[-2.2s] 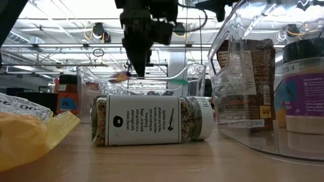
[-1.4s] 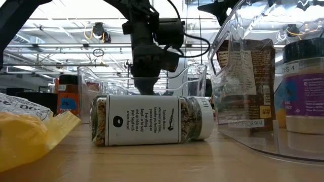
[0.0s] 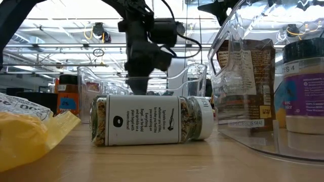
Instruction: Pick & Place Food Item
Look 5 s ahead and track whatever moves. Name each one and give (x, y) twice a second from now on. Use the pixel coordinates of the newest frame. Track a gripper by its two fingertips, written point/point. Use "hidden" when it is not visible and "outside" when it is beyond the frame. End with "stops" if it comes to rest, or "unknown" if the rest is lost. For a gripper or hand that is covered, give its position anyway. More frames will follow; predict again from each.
robot's left gripper: (137, 100)/(139, 96) (130, 40)/(132, 32) (67, 25)/(64, 19) (53, 50)/(48, 47) (31, 70)/(19, 68) (44, 67)/(35, 63) (46, 87)/(39, 85) (44, 109)/(38, 109) (42, 124)/(37, 125) (32, 129)/(31, 128) (25, 120)/(25, 119)
robot's right gripper: outside/(197, 7) outside/(197, 7) outside/(196, 10) outside/(194, 8) outside/(181, 9) outside/(159, 9) outside/(158, 5) stops

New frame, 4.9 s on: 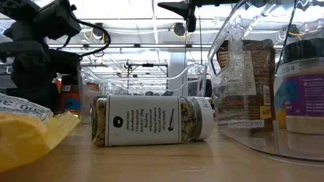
iridescent spoon: hidden hidden hidden (31, 95) (42, 41) (87, 29) (123, 38) (141, 56) hidden hidden hidden
robot's left gripper: (26, 122)/(26, 121) (24, 122)/(24, 122) (29, 121)/(29, 121) (35, 97)/(35, 97) (53, 43)/(53, 43) (103, 30)/(103, 30) (141, 38)/(141, 38) (156, 59)/(156, 59) (164, 77)/(164, 77) (156, 99)/(156, 99) (151, 110)/(151, 110)
robot's right gripper: outside/(158, 4) outside/(158, 4) outside/(158, 3) outside/(158, 3) outside/(158, 3) outside/(171, 1) outside/(199, 12) (208, 1)/(210, 13) (209, 17)/(212, 28) (210, 19)/(212, 31) (210, 19)/(212, 31)

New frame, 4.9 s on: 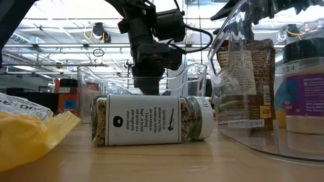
robot's left gripper: (155, 107)/(155, 107) (155, 110)/(155, 110) (154, 111)/(155, 109) (153, 47)/(154, 42) outside (75, 17)/(73, 13) (66, 53)/(63, 49) (63, 69)/(62, 68) (64, 70)/(62, 64) (70, 73)/(66, 63) (71, 83)/(66, 75)
robot's right gripper: (210, 19)/(212, 31) (210, 19)/(212, 31) (210, 19)/(212, 31) (210, 19)/(212, 31) (209, 18)/(212, 30) (194, 8)/(196, 22) (182, 10)/(184, 24) (183, 15)/(185, 27) (183, 16)/(185, 29) (183, 20)/(185, 32) (183, 20)/(185, 33)

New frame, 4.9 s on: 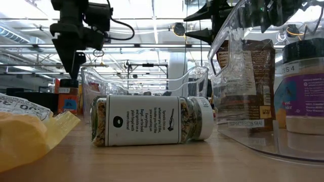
red spice jar with black lid: (68, 99) (68, 99) (68, 99) (63, 95) (73, 66) (98, 39) (119, 26) (137, 12) (145, 4) (147, 1) hidden
robot's left gripper: (72, 81)/(66, 73) (71, 88)/(66, 82) (70, 87)/(67, 84) (65, 85)/(61, 81) (71, 55)/(67, 48) (98, 28)/(95, 19) (117, 17)/(114, 7) (133, 1)/outside outside outside outside
robot's right gripper: (183, 20)/(185, 33) (183, 21)/(185, 33) (183, 22)/(185, 34) (183, 22)/(185, 34) outside/(184, 12) outside outside/(146, 10) outside/(139, 13) outside/(137, 11) outside/(135, 6) outside/(134, 1)

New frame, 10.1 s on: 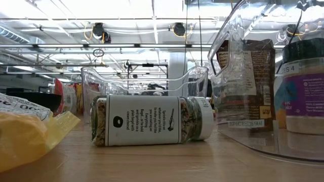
red spice jar with black lid: hidden hidden hidden hidden (304, 0) (291, 8) (267, 31) (264, 48) (262, 65) (264, 81) (265, 84)
robot's right gripper: outside outside outside outside outside outside outside/(232, 10) (235, 8)/(223, 29) (230, 28)/(219, 46) (232, 25)/(218, 48) outside/(215, 4)

